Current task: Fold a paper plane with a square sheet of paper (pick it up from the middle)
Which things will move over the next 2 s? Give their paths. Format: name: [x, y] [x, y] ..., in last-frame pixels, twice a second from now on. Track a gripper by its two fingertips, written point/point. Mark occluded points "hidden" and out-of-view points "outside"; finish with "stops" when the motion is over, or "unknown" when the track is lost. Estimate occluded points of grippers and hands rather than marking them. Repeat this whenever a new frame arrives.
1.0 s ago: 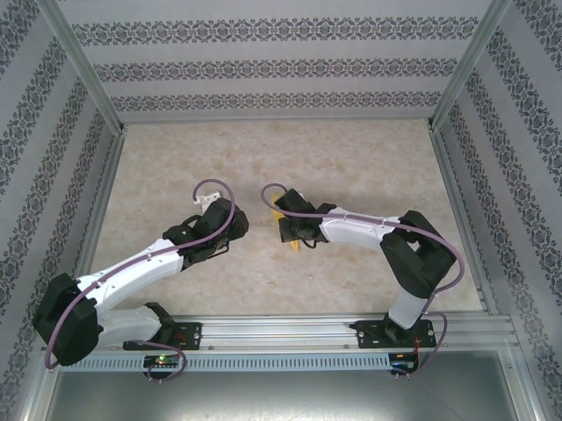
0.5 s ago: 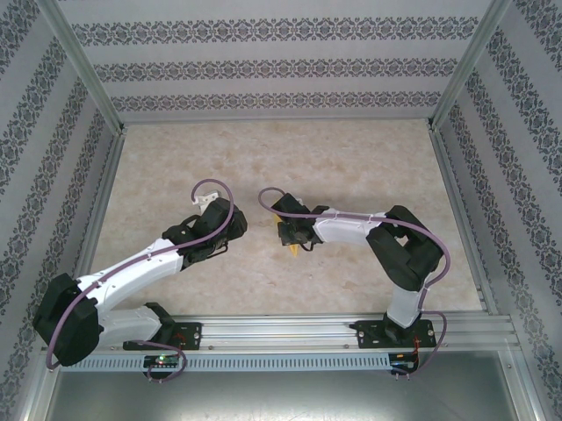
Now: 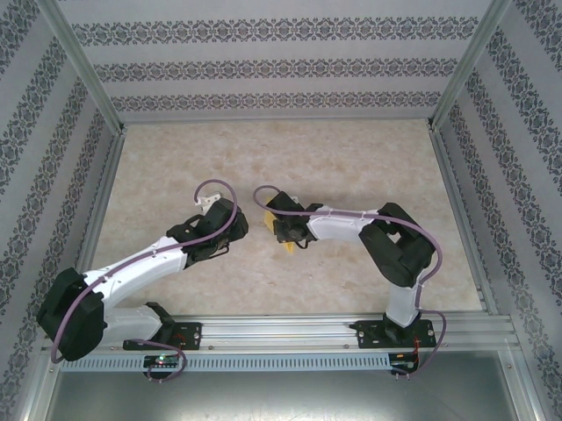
robot's left gripper: [224, 227]/[240, 221] [223, 228]/[240, 223] [211, 224]/[232, 217] [162, 208]/[194, 195] [144, 212]/[175, 205]
robot's right gripper: [284, 233]/[289, 232] [278, 232]/[288, 230] [297, 197]/[318, 195] [377, 199]/[410, 205] [365, 192]/[396, 192]

